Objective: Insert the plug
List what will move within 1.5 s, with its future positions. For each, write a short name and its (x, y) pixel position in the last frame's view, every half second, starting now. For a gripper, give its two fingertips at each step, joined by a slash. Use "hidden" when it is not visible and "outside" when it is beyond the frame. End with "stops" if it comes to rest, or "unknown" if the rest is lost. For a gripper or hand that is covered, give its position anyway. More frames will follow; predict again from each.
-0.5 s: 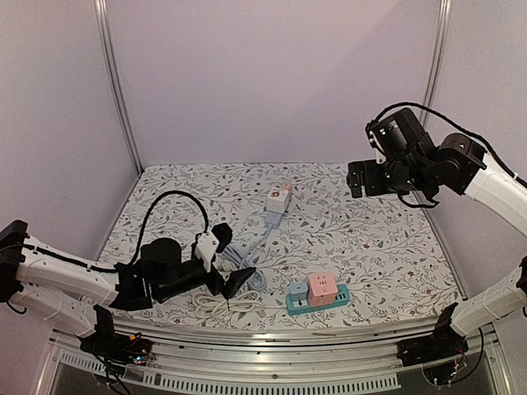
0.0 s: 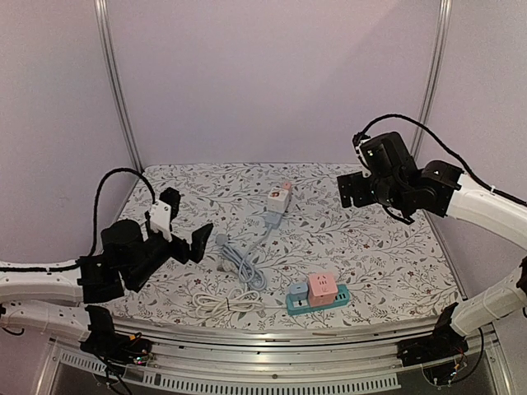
robot's left gripper: (179, 209)/(212, 226) (127, 204)/(161, 204) (119, 213)/(152, 210) (122, 215)/(154, 213)
robot's right gripper: (341, 186)/(376, 178) (335, 189)/(370, 185) (345, 204)/(379, 198) (348, 199)/(383, 194)

